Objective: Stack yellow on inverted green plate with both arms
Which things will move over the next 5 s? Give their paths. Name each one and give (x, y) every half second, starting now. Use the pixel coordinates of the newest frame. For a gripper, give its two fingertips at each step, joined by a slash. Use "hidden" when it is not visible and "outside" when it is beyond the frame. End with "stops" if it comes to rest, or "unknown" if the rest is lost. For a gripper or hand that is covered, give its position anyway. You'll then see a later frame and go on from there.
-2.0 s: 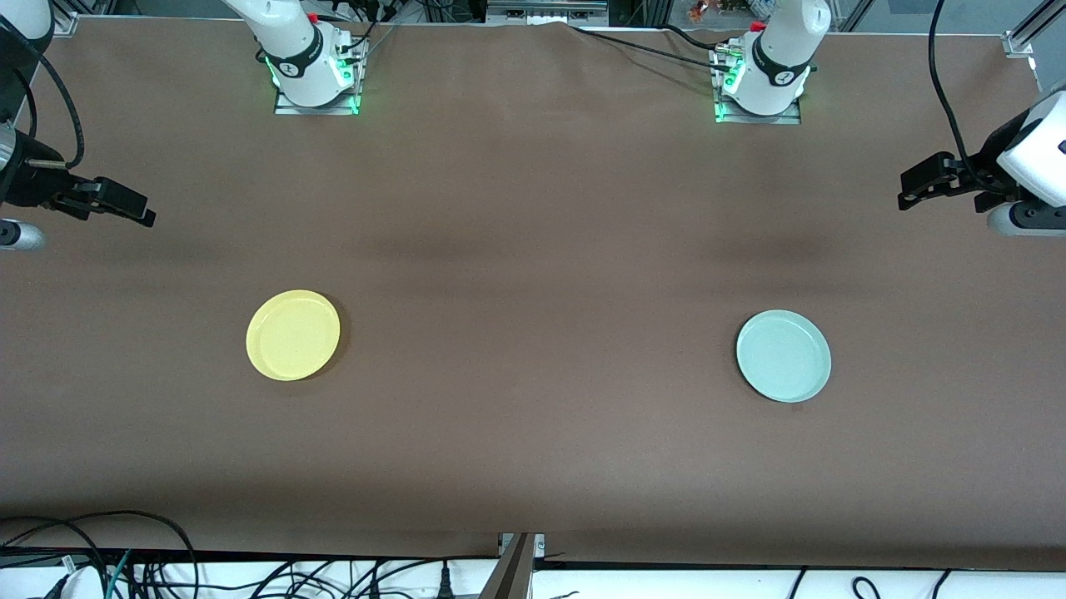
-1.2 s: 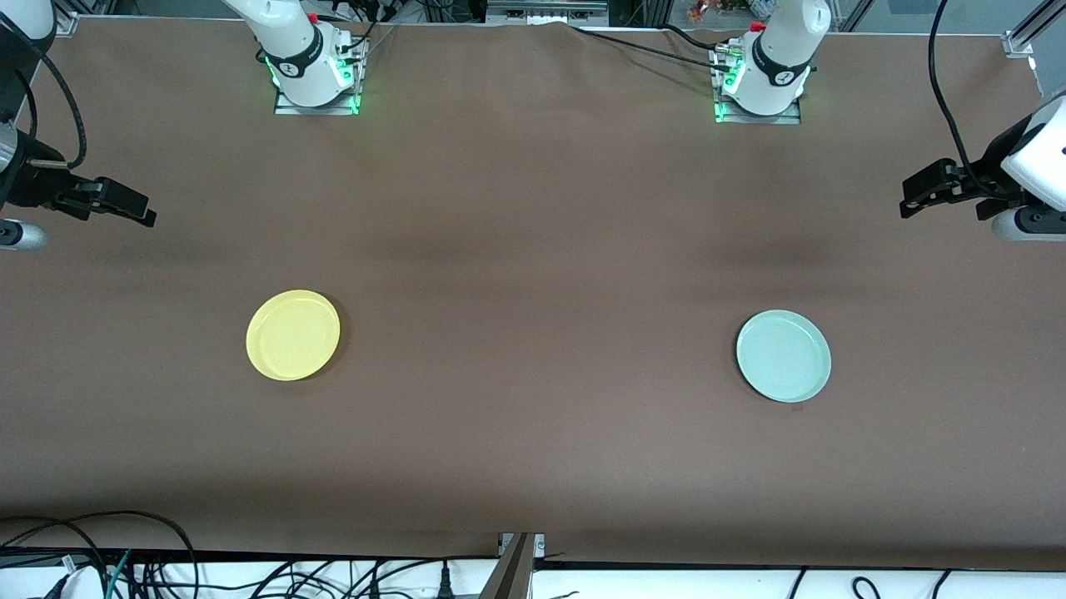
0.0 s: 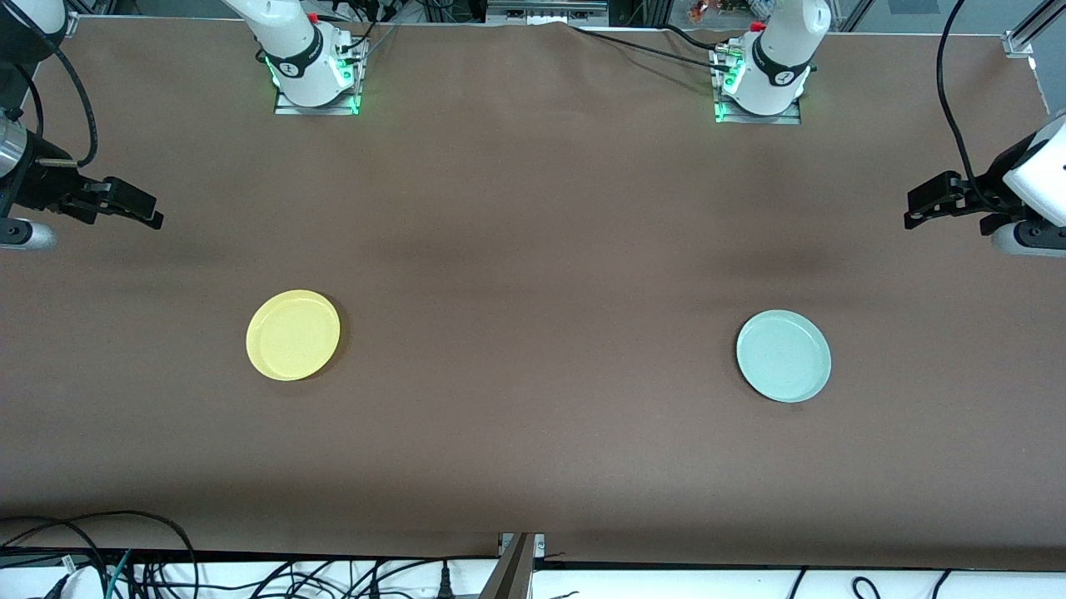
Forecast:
robot's left gripper: (908, 222)/(978, 227) (901, 252)/(964, 252) (860, 298)/(912, 295) (837, 336)/(883, 332) (819, 345)/(863, 343) (819, 346)/(846, 346) (816, 351)/(837, 351) stops

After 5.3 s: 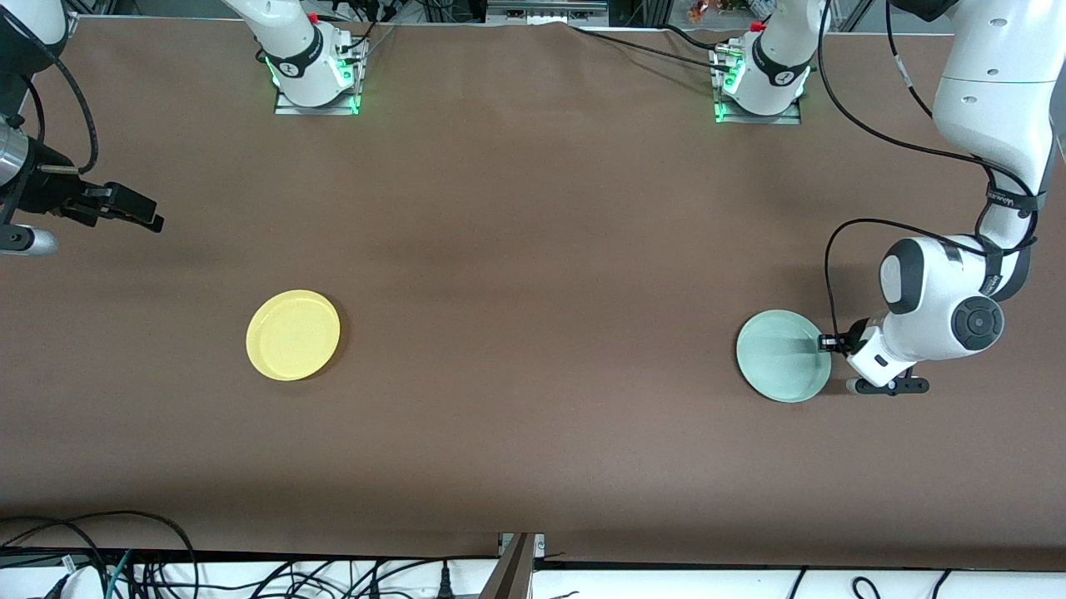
pale green plate: (783, 356) (783, 356) (783, 356) (781, 351) (779, 342) (771, 323) (729, 313) (669, 295) (631, 301) (609, 297) (594, 288)
robot's left gripper: (819, 347)/(835, 347) (819, 346)/(832, 346) (821, 346)/(829, 346) (819, 345)/(825, 345) (825, 344)/(827, 344) (834, 324)/(835, 325) (782, 317)/(784, 317) (698, 295)/(699, 295) (642, 292)/(643, 293) (616, 294)/(617, 293) (597, 269)/(598, 269)

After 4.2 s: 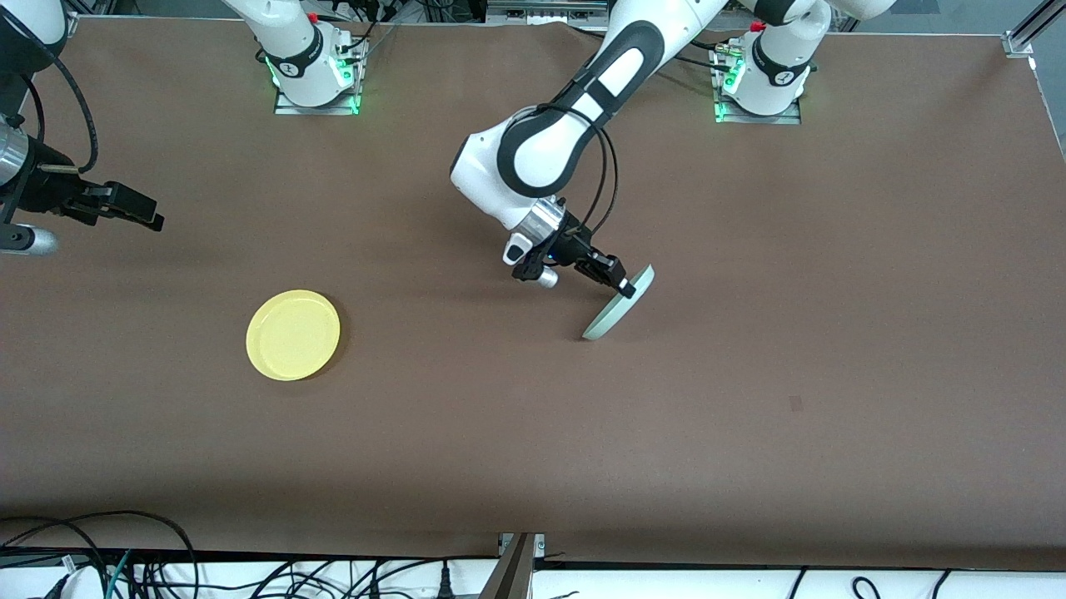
pale green plate: (618, 303) (604, 294) (589, 285) (583, 283) stops
yellow plate: (293, 334) (293, 334) (293, 334) (293, 334) (293, 334) (293, 334) (293, 334) (293, 334) (295, 336) (307, 339) (336, 344)
robot's left gripper: (632, 293)/(632, 293) (610, 286)/(610, 286) (585, 262)/(587, 261) (528, 224)/(549, 212) (503, 241)/(541, 229) (545, 305)/(593, 289) (651, 322)/(704, 301) (780, 281)/(846, 275) (883, 217)/(957, 224) (890, 225)/(959, 231) (900, 217)/(971, 222)
robot's right gripper: (98, 219)/(157, 225) (98, 219)/(157, 225) (98, 219)/(157, 225) (98, 219)/(158, 225) (98, 220)/(157, 225) (98, 234)/(154, 243) (176, 308)/(219, 319) (234, 331)/(257, 341) (249, 330)/(254, 331) (256, 328)/(257, 328) (299, 328)/(300, 328)

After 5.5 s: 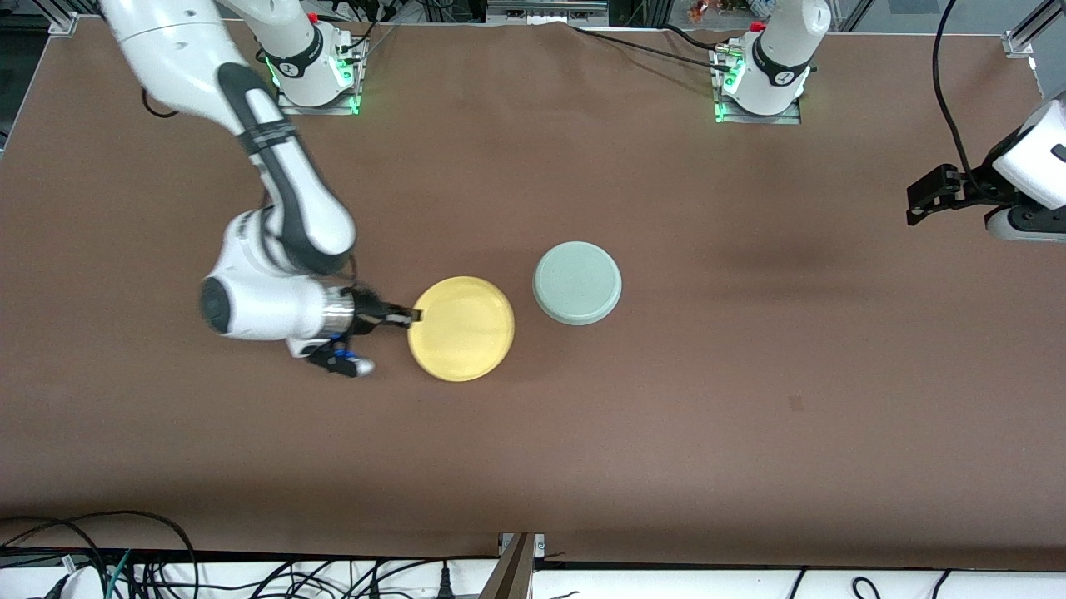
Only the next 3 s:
yellow plate: (461, 328) (567, 292) (578, 281) (587, 270) stops
robot's left gripper: (912, 219)/(983, 223) (908, 222)/(979, 226) (907, 223)/(978, 227) (906, 223)/(976, 228) (902, 224)/(973, 229) (901, 225)/(971, 230) (893, 224)/(961, 230)
robot's right gripper: (419, 314)/(420, 314) (523, 281)/(524, 281) (544, 260)/(546, 260) (505, 269)/(535, 273) (354, 262)/(405, 271) (192, 232)/(252, 243) (100, 209)/(163, 217)

